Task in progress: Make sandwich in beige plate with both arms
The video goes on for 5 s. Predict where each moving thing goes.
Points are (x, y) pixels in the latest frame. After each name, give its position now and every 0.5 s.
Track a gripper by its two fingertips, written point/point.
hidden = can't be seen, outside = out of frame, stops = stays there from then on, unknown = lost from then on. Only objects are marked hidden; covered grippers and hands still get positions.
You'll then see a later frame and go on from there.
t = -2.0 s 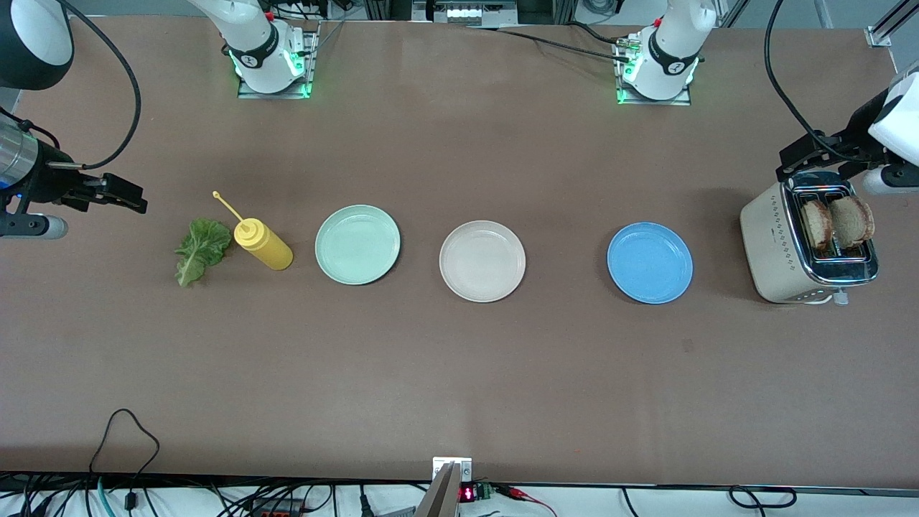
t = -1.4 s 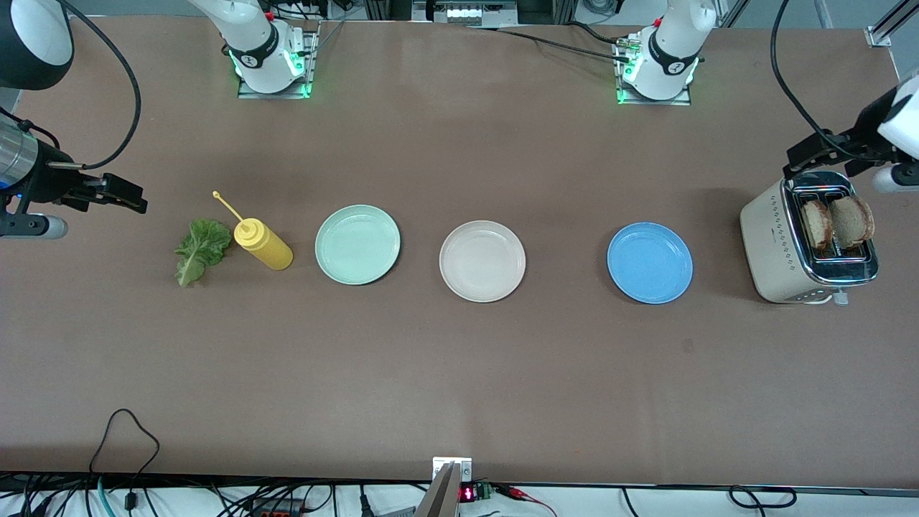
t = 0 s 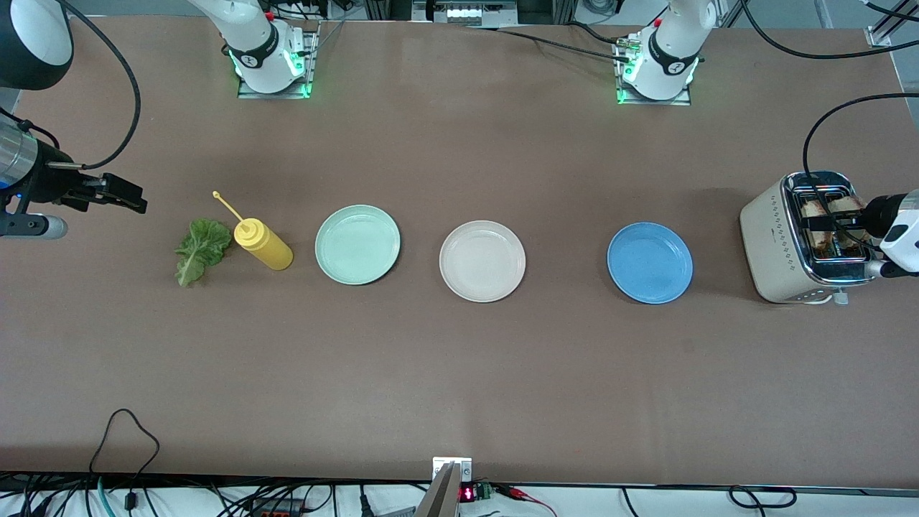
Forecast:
slice of bread: (814, 225) (816, 225) (818, 225) (742, 221) (664, 215) (593, 216) (535, 226) (506, 244) (480, 246) stops
robot's left gripper: (804, 223)/(837, 219) (798, 222)/(825, 219) (820, 217)/(824, 217) (871, 186)/(877, 187) (732, 177)/(736, 179) (596, 188)/(600, 190) (544, 203)/(548, 205) (511, 229)/(514, 230) (480, 232)/(483, 233) stops

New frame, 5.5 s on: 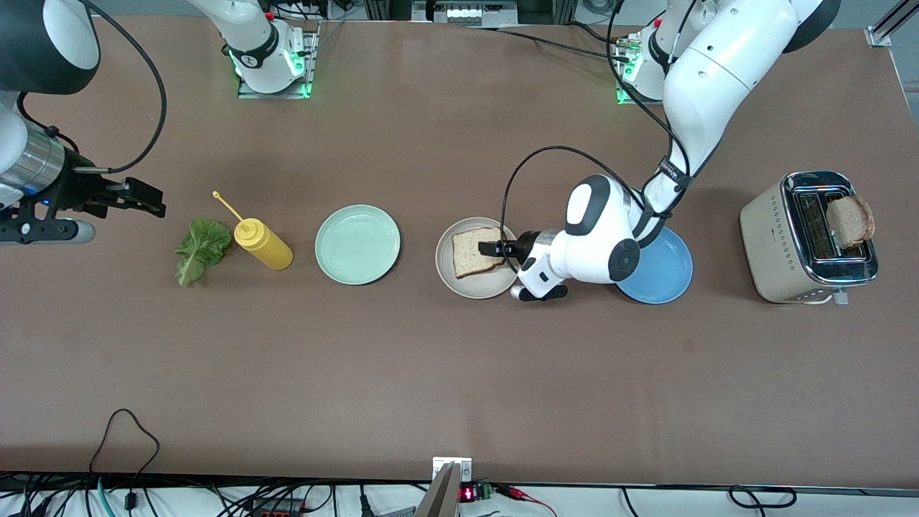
robot's left gripper: (479, 246)/(505, 245) (489, 246)/(522, 247) (604, 267)/(643, 274) (751, 263)/(801, 267) (809, 206)/(866, 204) (797, 206)/(853, 204) (787, 191)/(842, 190) (779, 177)/(835, 176) stops
robot's right gripper: (110, 214)/(163, 213) (140, 217)/(187, 218) (148, 228)/(192, 224) (152, 228)/(186, 206) (182, 240)/(205, 207) (231, 249)/(246, 213) (243, 250)/(256, 215) (255, 258)/(269, 223) (252, 264)/(266, 229) (265, 262)/(276, 236) (270, 267)/(279, 247)

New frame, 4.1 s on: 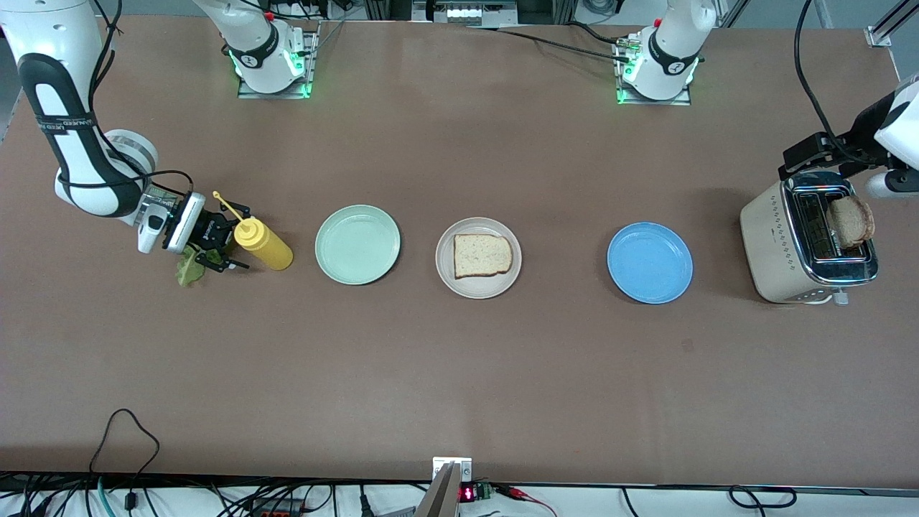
yellow mustard bottle: (263, 244) (270, 250) (277, 257) (305, 244) (350, 227) (397, 215) (428, 227) (405, 244) (325, 232) (256, 219) (237, 220)
robot's right gripper: (252, 265)/(267, 229) (266, 262)/(276, 238) (273, 270)/(283, 250) (295, 258)/(306, 239) (333, 240)/(345, 222) (385, 217)/(395, 200) (422, 235)/(431, 219) (403, 250)/(414, 234) (298, 240)/(311, 220) (244, 233)/(252, 211) (238, 233)/(244, 212)

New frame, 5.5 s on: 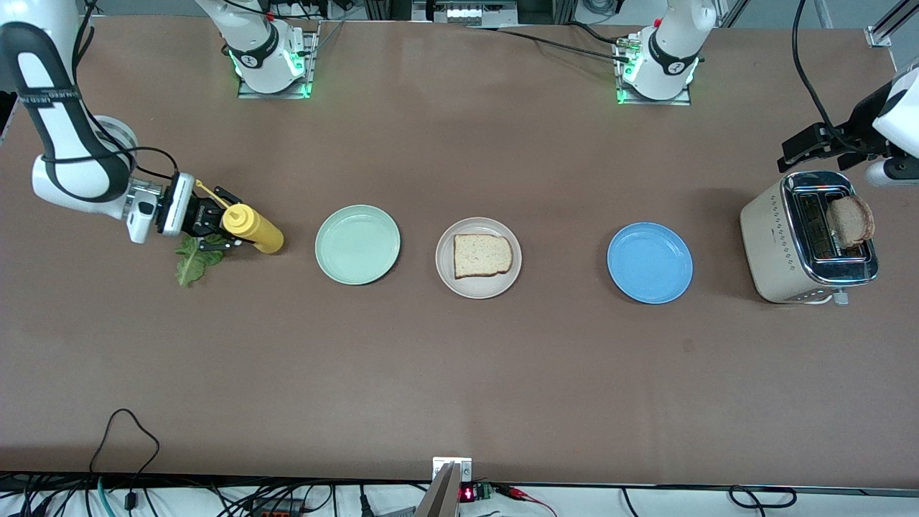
robot's right gripper: (258, 241)/(263, 221) (262, 244)/(267, 225) (259, 249)/(266, 223) (244, 256)/(256, 220) (203, 248)/(217, 212) (145, 244)/(170, 214) (123, 266)/(159, 252) (140, 264)/(177, 263) (166, 257)/(200, 265) (178, 256)/(211, 263) (187, 259)/(201, 261)

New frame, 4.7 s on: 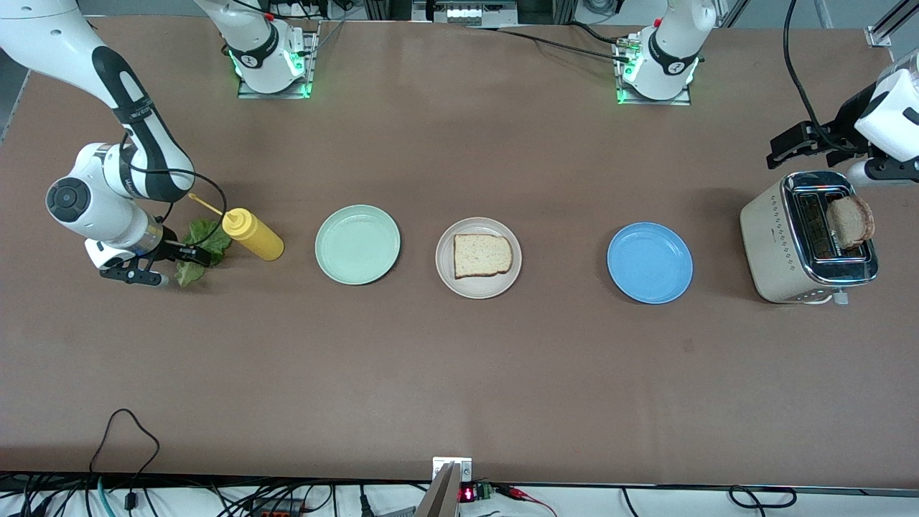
green lettuce leaf: (202, 250) (201, 246) (170, 228) (137, 198) (198, 192) (322, 207) (430, 229) (479, 242) (489, 248) (484, 252) (480, 257)
robot's right gripper: (178, 257)/(209, 263) (191, 259)/(197, 260) (157, 250)/(160, 250) (108, 217)/(111, 217) (186, 210)/(188, 211) (301, 225)/(303, 227) (409, 237)/(410, 239) (457, 245)/(457, 247) (468, 248)/(469, 253) (457, 237)/(466, 267) (355, 214)/(377, 251)

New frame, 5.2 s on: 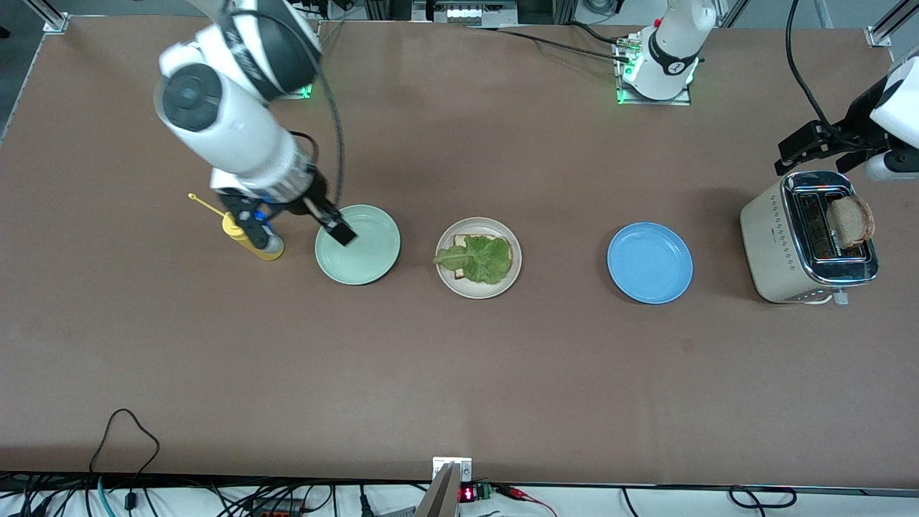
slice of bread: (849, 221) (849, 221) (849, 221) (849, 221) (849, 221) (849, 221) (852, 225) (870, 195) (771, 202) (671, 230) (572, 242)
robot's left gripper: (778, 171)/(835, 169) (816, 200)/(869, 193) (844, 227)/(885, 211) (868, 228)/(908, 218) (850, 225)/(887, 216) (845, 221)/(869, 215) (855, 219)/(860, 218) (902, 182)/(907, 182) (795, 184)/(799, 186) (683, 214)/(687, 215) (569, 248)/(572, 248)
robot's right gripper: (318, 204)/(346, 237) (166, 196)/(212, 210) (70, 201)/(127, 201) (56, 186)/(114, 187) (62, 183)/(118, 183) (68, 184)/(124, 184) stops

